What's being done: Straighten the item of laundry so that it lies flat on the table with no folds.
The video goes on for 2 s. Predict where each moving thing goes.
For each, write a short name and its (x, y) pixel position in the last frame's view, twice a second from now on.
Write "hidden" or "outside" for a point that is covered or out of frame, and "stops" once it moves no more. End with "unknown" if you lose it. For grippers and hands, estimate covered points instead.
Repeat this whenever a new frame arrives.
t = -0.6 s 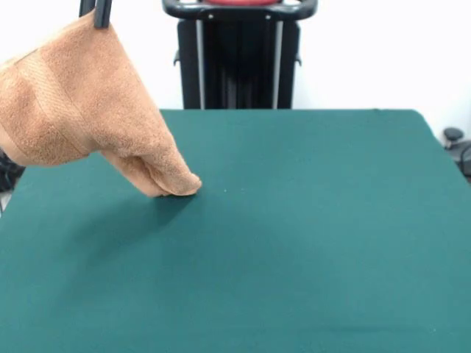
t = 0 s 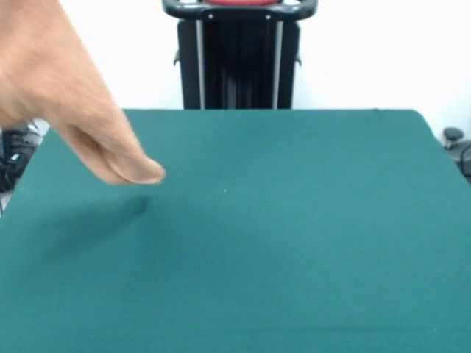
orange towel: (59, 82) (35, 65) (41, 71) (41, 71) (63, 75)

